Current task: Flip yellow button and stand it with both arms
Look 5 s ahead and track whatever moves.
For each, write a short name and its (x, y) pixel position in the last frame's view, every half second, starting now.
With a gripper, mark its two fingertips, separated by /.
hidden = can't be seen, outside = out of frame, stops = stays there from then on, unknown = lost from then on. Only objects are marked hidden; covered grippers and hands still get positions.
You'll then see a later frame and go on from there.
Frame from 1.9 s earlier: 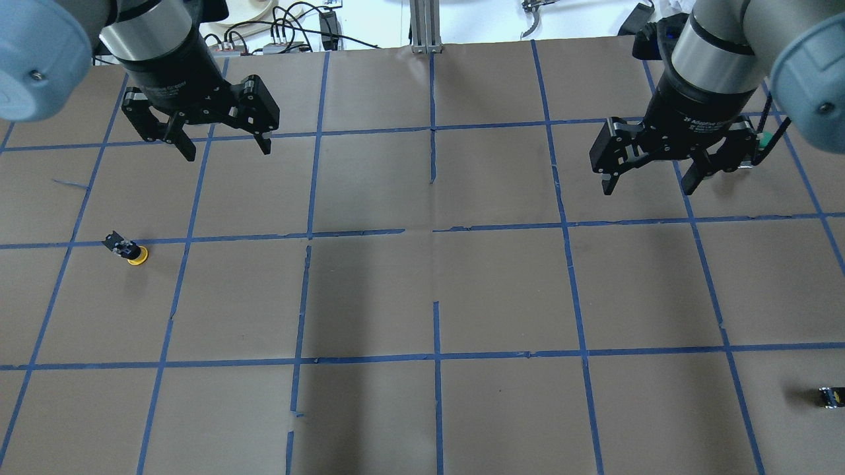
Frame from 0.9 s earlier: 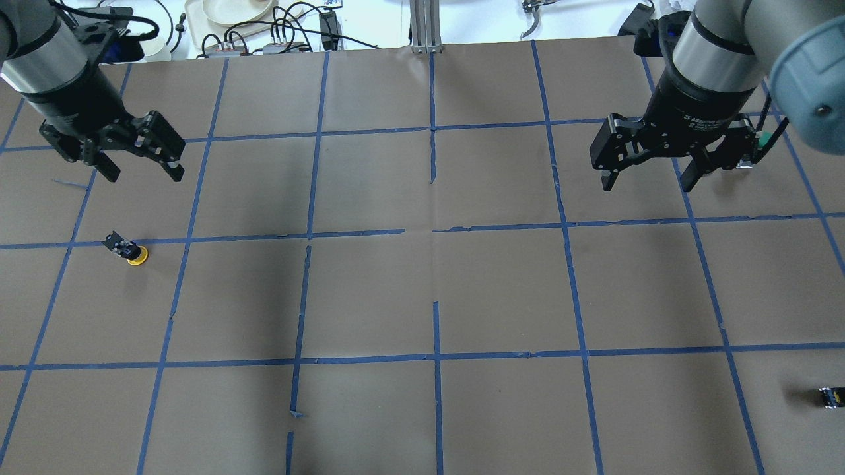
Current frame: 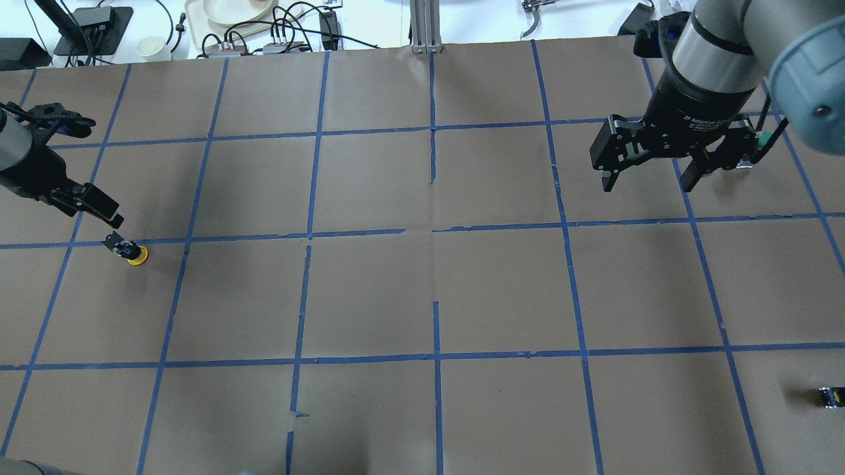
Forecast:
yellow push button: (127, 249) (127, 249) (127, 249) (126, 249) (126, 247) (141, 240) (181, 221) (254, 201) (339, 162) (420, 127) (435, 125)
robot's left gripper: (75, 212)/(117, 223) (97, 228)/(132, 245) (103, 238)/(135, 256) (103, 234)/(132, 251) (109, 237)/(131, 250) (110, 226)/(124, 235) (147, 209)/(160, 214) (239, 201)/(250, 195) (321, 171)/(325, 151) (405, 138)/(404, 109) (422, 137)/(420, 108)
robot's right gripper: (608, 186)/(681, 187) (606, 186)/(679, 188) (603, 189)/(672, 191) (603, 185)/(671, 187) (603, 183)/(670, 184) (605, 182)/(672, 183) (607, 175)/(674, 177) (603, 142)/(666, 165) (564, 81)/(600, 136) (503, 74)/(529, 138) (483, 67)/(506, 136)

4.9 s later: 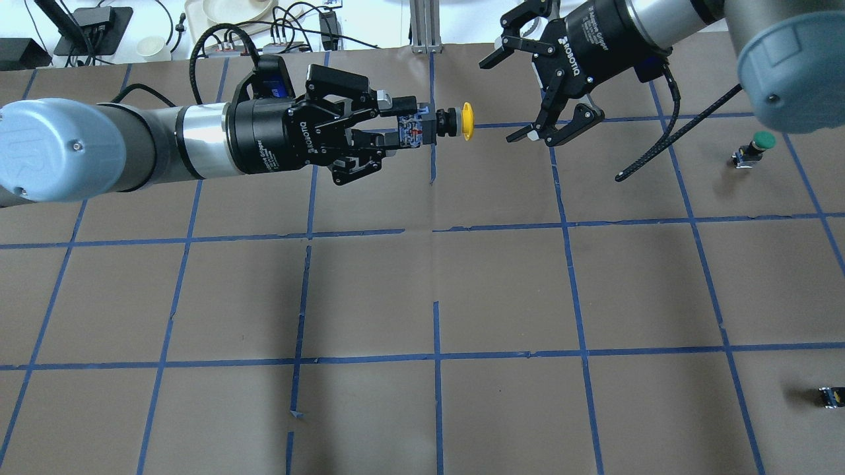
yellow push button: (434, 125) (435, 124) (436, 123) (436, 123) (435, 126) (434, 128) (446, 124) (523, 134) (646, 184) (762, 230) (784, 230)
robot's left gripper: (422, 137)/(420, 108) (422, 137)/(421, 107) (423, 136)/(420, 106) (423, 135)/(420, 105) (423, 135)/(420, 105) (423, 138)/(420, 107) (412, 157)/(407, 92) (374, 170)/(376, 111) (331, 172)/(353, 120) (280, 189)/(326, 164) (195, 151)/(258, 143)
robot's right gripper: (484, 69)/(508, 137) (470, 58)/(488, 131) (465, 79)/(483, 152) (455, 90)/(473, 163) (449, 104)/(464, 167) (448, 121)/(456, 156) (452, 118)/(460, 150) (530, 108)/(541, 138) (638, 167)/(659, 185) (755, 209)/(777, 210) (796, 221)/(813, 210)

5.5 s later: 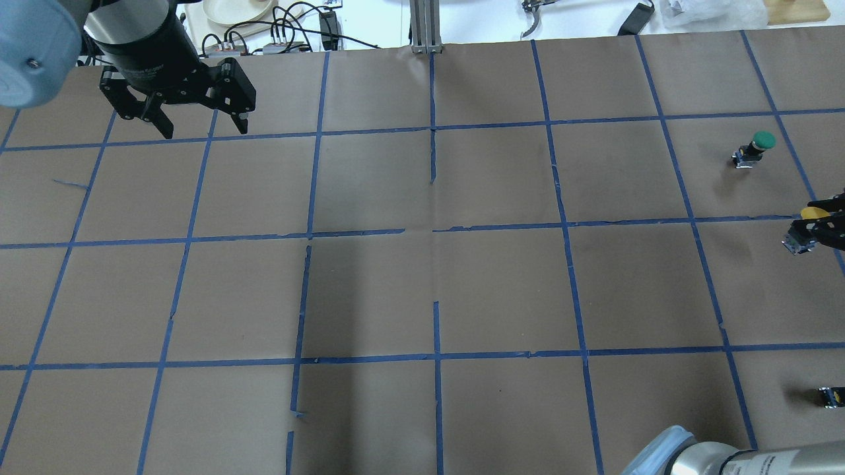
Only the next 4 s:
yellow push button: (805, 231) (797, 242) (789, 254) (787, 259) stops
robot's right gripper: (800, 224)/(814, 208) (794, 238)/(806, 220) (787, 255)/(795, 235) (787, 254)/(796, 235) (788, 256)/(797, 232) (803, 251)/(829, 213) (817, 213)/outside (774, 206)/(840, 206) (737, 201)/(817, 221)

